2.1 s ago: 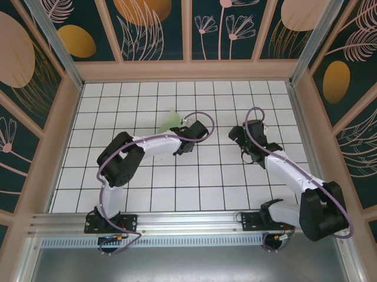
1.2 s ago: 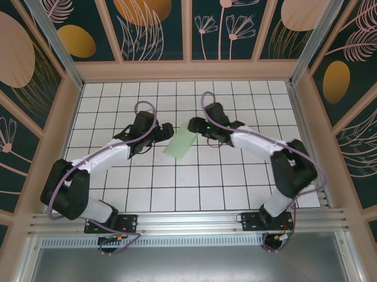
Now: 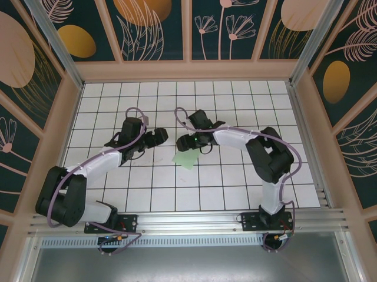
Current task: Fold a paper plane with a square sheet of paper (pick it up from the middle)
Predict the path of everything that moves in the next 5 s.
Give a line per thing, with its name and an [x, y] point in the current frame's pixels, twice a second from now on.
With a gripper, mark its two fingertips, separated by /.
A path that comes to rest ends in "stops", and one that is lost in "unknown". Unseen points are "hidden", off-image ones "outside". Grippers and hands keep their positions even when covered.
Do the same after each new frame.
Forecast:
robot's left gripper: [152, 140]/[165, 134] [169, 149]/[178, 146] [170, 152]/[180, 149] [172, 154]/[182, 151] [175, 157]/[184, 154] [179, 141]/[184, 140] [177, 145]/[183, 144] [176, 145]/[182, 143] [177, 145]/[182, 143] [177, 145]/[182, 143] [180, 139]/[185, 138]
robot's right gripper: [180, 147]/[190, 144] [192, 140]/[202, 143] [193, 136]/[203, 139] [186, 132]/[195, 133] [185, 133]/[194, 134] [195, 145]/[203, 149] [189, 154]/[197, 159] [185, 156]/[194, 162] [183, 156]/[190, 162] [190, 161]/[191, 161] [191, 168]/[192, 168]

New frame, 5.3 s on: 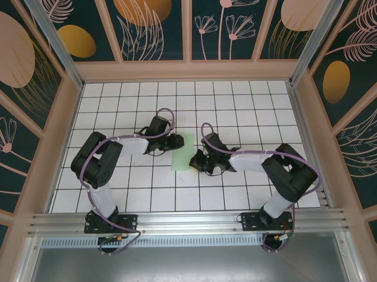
robot's left gripper: [177, 144]/[183, 143] [176, 145]/[182, 144] [174, 136]/[177, 135] [174, 142]/[175, 141] [174, 142]/[175, 142] [174, 142]/[176, 142] [174, 142]/[176, 142] [174, 143]/[176, 142] [175, 143]/[176, 142] [174, 142]/[176, 142] [164, 134]/[166, 133]
robot's right gripper: [190, 166]/[190, 166] [184, 157]/[184, 157] [182, 155]/[182, 155] [181, 154]/[181, 154] [180, 153]/[180, 153] [179, 153]/[180, 153] [179, 155]/[179, 155] [179, 155]/[179, 155] [178, 155]/[178, 155] [177, 154]/[179, 155] [174, 153]/[179, 154]

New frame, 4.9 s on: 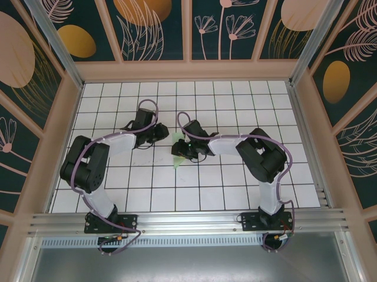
robot's left gripper: [164, 134]/[167, 132] [166, 140]/[169, 139] [173, 148]/[174, 148] [175, 150]/[175, 150] [175, 152]/[176, 152] [174, 152]/[174, 152] [173, 150]/[173, 150] [177, 150]/[177, 150] [179, 154]/[180, 154] stops
robot's right gripper: [174, 153]/[179, 154] [176, 154]/[179, 154] [178, 154]/[179, 154] [180, 154]/[180, 154] [180, 154]/[180, 154] [183, 152]/[183, 152] [183, 152]/[183, 152] [185, 152]/[185, 152] [185, 152]/[185, 152] [185, 152]/[185, 152] [189, 156]/[189, 156]

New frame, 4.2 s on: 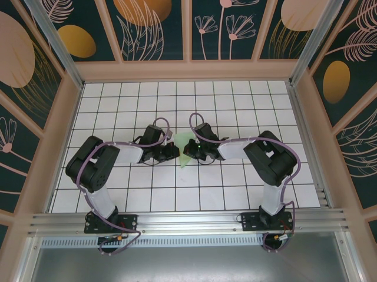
robot's right gripper: [185, 152]/[185, 152] [184, 151]/[184, 151] [189, 157]/[189, 157] [189, 157]/[190, 157] [189, 157]/[190, 157] [189, 149]/[189, 149] [193, 151]/[193, 151] [197, 147]/[197, 147] [199, 144]/[199, 144] [194, 149]/[194, 149] [193, 153]/[194, 154]

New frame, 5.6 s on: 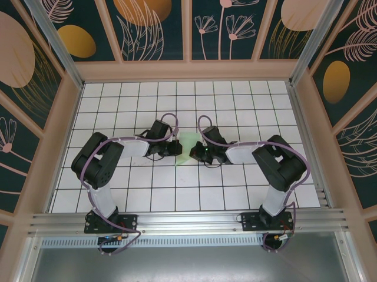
robot's left gripper: [181, 151]/[182, 151] [180, 148]/[182, 148] [184, 159]/[185, 158] [181, 160]/[183, 160] [181, 163]/[183, 162] [181, 164]/[183, 164] [183, 158]/[184, 157] [181, 162]/[183, 161] [179, 164]/[180, 164] stops
robot's right gripper: [191, 155]/[191, 155] [191, 156]/[191, 156] [191, 155]/[191, 156] [191, 156]/[191, 156] [191, 156]/[191, 156] [191, 156]/[191, 156] [191, 156]/[191, 156] [191, 156]/[191, 156] [191, 155]/[191, 155] [185, 156]/[186, 156] [184, 160]/[184, 160]

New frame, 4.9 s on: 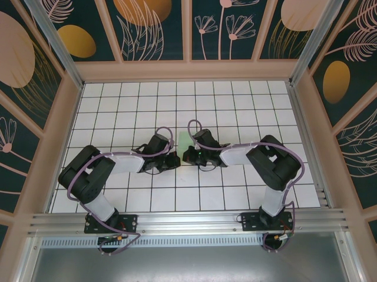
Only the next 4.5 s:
robot's left gripper: [179, 164]/[180, 164] [179, 164]/[179, 164] [179, 164]/[180, 164] [179, 164]/[180, 164] [182, 161]/[183, 161] [183, 161]/[184, 161] [178, 167]/[179, 167] [170, 165]/[172, 165] [178, 149]/[180, 149] [175, 149]/[177, 148]
robot's right gripper: [184, 159]/[184, 159] [189, 155]/[189, 155] [199, 146]/[199, 146] [188, 154]/[188, 154] [188, 154]/[189, 154] [188, 154]/[189, 154] [188, 154]/[188, 154] [188, 154]/[188, 154] [195, 139]/[200, 142] [193, 144]/[199, 148]

